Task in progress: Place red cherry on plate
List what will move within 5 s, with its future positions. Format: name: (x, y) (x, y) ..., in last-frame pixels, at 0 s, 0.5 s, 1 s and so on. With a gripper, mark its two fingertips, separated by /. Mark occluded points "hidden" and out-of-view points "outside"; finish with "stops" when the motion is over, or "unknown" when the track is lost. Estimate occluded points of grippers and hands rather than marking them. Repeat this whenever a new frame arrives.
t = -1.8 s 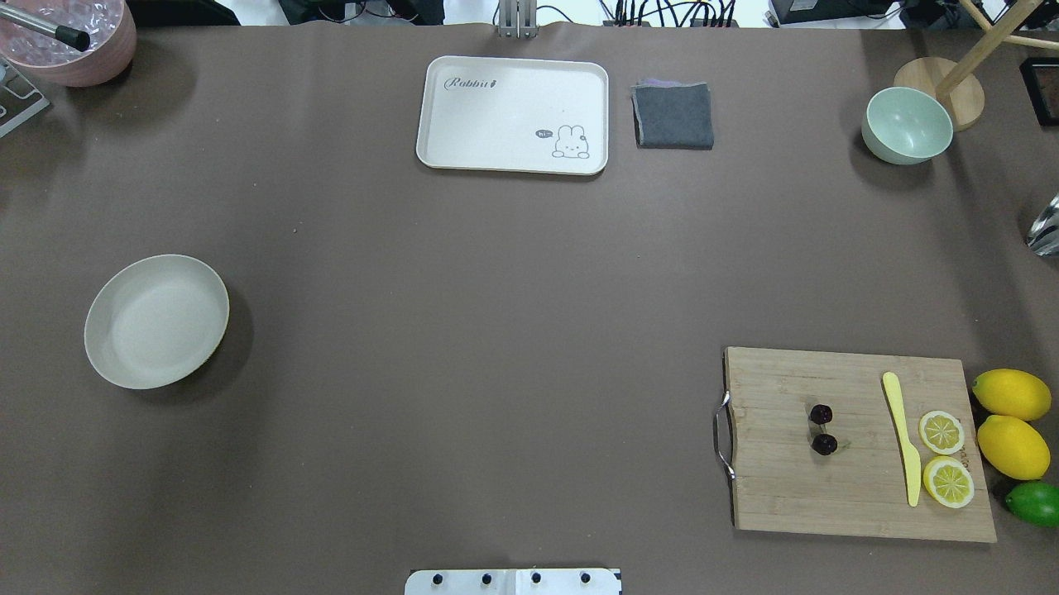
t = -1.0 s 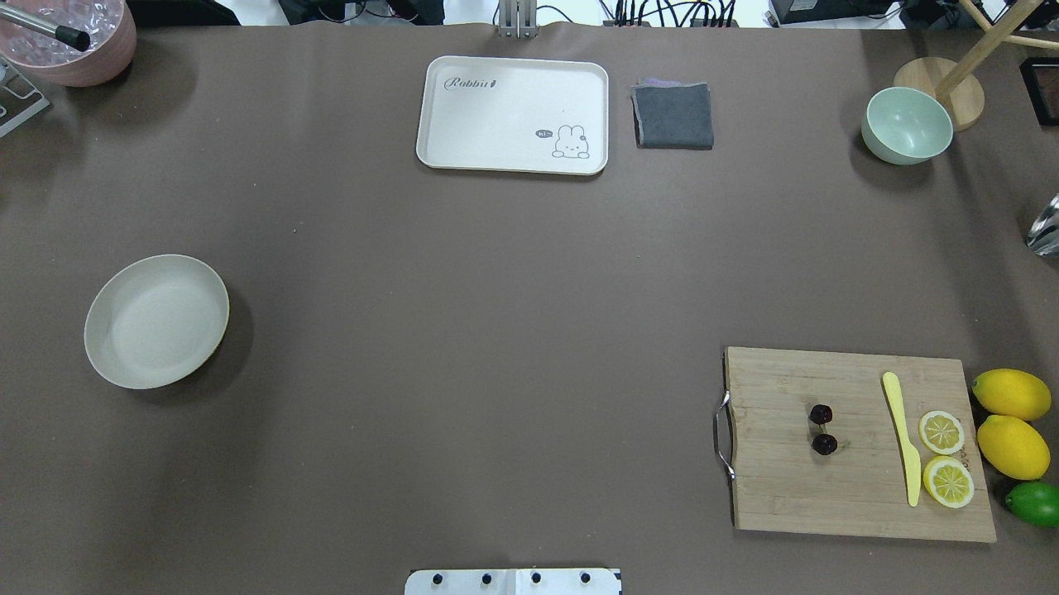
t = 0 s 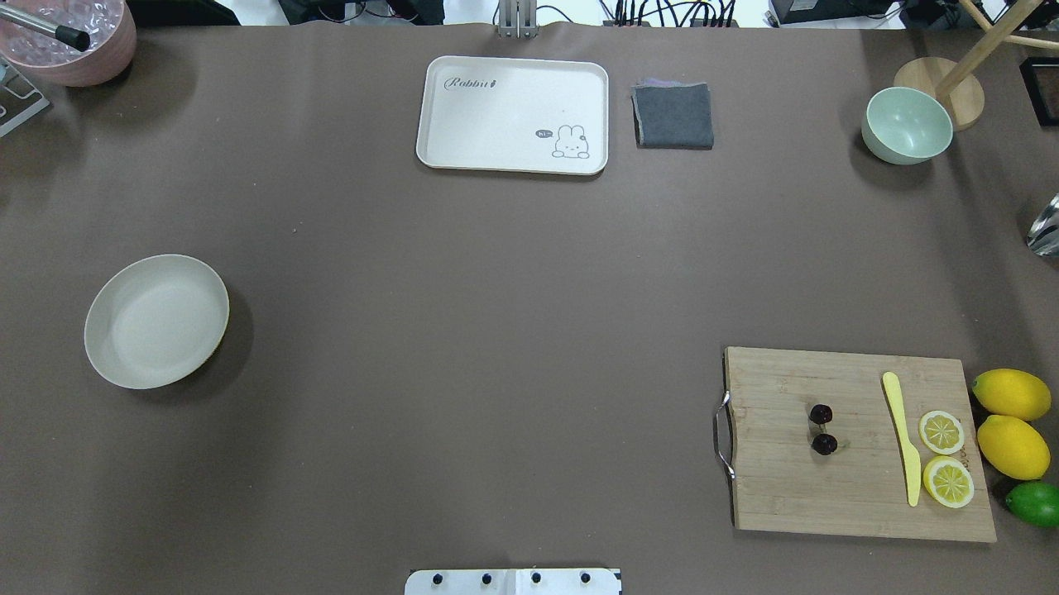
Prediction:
robot's left gripper: outside outside outside outside outside/(3, 263) (29, 281)/(67, 286) (49, 288)/(88, 294) (64, 299)/(102, 305) (90, 309)/(126, 314) (99, 315)/(123, 318) (108, 320)/(110, 321)

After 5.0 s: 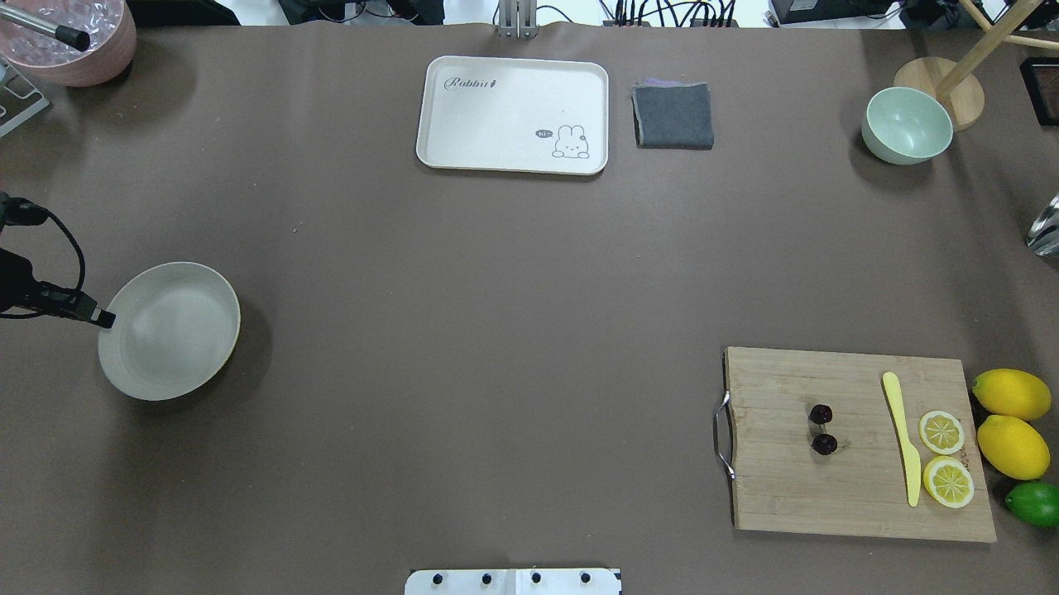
round cream plate: (169, 331) (172, 336) (214, 308) (271, 281) (365, 279) (437, 290) (475, 314) (489, 327) stops
robot's left gripper: (108, 321)/(110, 321) (109, 327)/(110, 327) (150, 313)/(151, 313) (209, 288)/(210, 287) (297, 288)/(299, 288) (369, 294)/(371, 294) (403, 319)/(405, 319) (422, 328)/(424, 328) (423, 331)/(426, 330) (414, 329)/(446, 327) (373, 293)/(432, 285)

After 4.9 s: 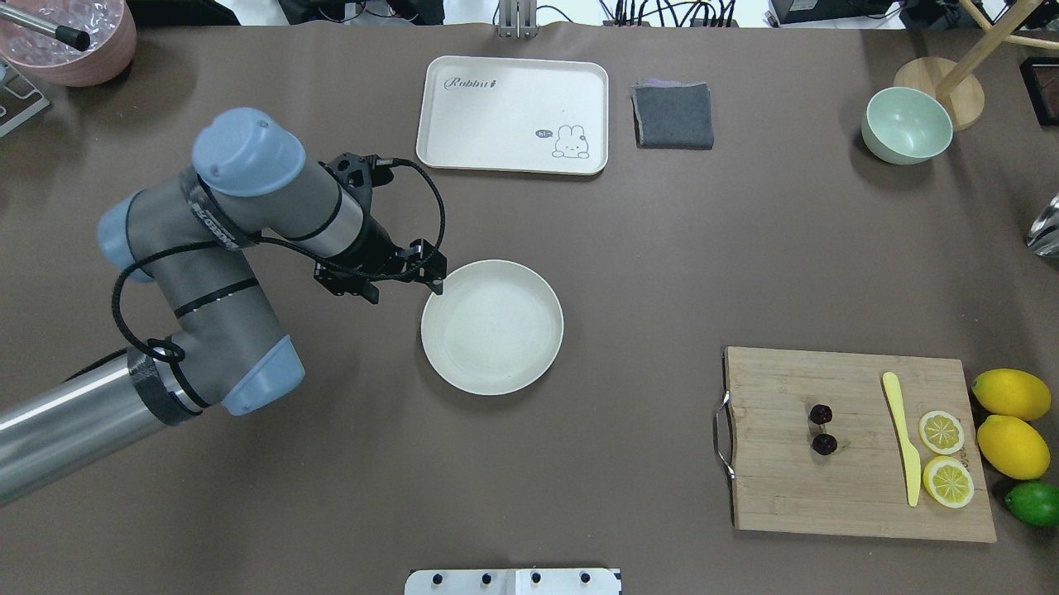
robot's left gripper: (385, 303)/(443, 296) (289, 247)/(348, 237) (190, 223)/(246, 213) (103, 226)/(157, 215) (51, 227)/(110, 213) (38, 229)/(97, 215) stops
robot's right gripper: outside outside outside outside (899, 269)/(970, 262) (827, 313)/(894, 305) (816, 360)/(879, 350) (794, 385)/(852, 377) (780, 397)/(835, 390) (778, 404)/(829, 399) (798, 411)/(829, 408)

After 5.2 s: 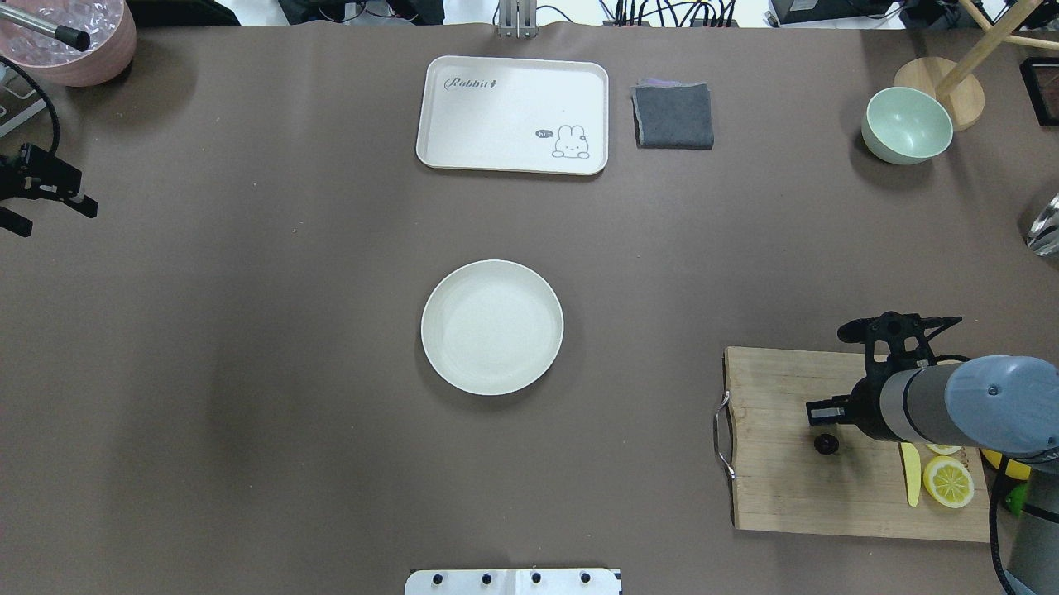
pair of dark red cherries: (824, 430) (821, 429) (808, 411) (775, 358) (714, 325) (645, 335) (573, 354) (524, 358) (506, 354) hidden hidden
robot's right gripper: (805, 411)/(823, 409) (801, 413)/(814, 412) (795, 395)/(810, 394) (762, 333)/(779, 334) (698, 301)/(716, 302) (621, 319)/(638, 318) (558, 341)/(574, 340) (520, 341)/(535, 339) (489, 329)/(503, 328) stops

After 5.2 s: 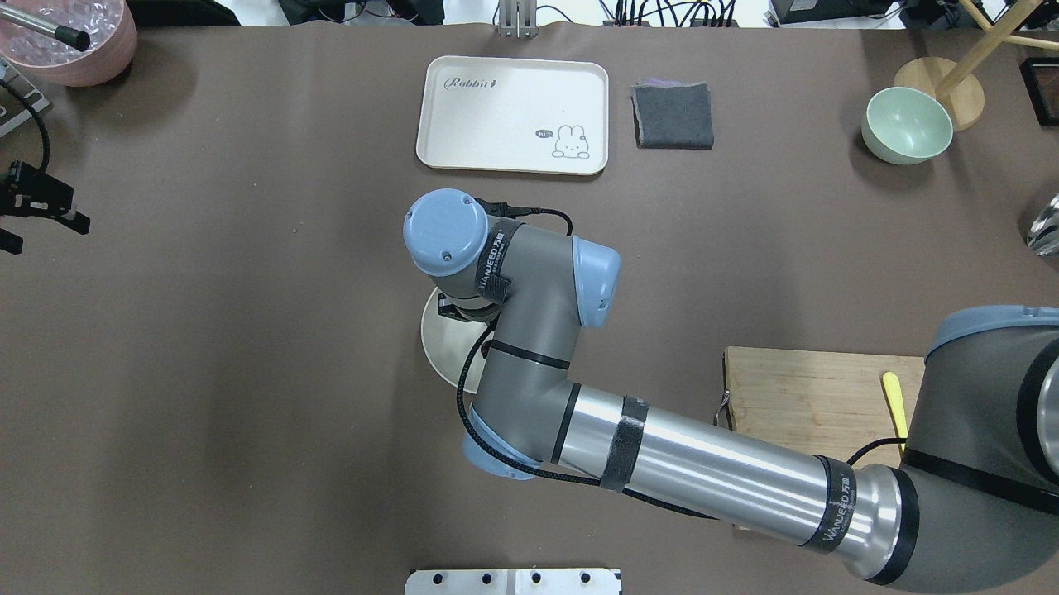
robot's left gripper: (21, 245)/(85, 228) (21, 245)/(85, 228) (17, 249)/(81, 232) outside/(58, 255) outside/(32, 283) outside/(14, 298) outside outside outside outside outside
robot's right gripper: (486, 322)/(512, 320) (456, 322)/(518, 319) (509, 319)/(578, 314) (617, 282)/(687, 272) (723, 250)/(793, 235) (823, 254)/(891, 234) (909, 237)/(975, 218) (993, 197)/(1057, 182) (1030, 182)/outside outside outside

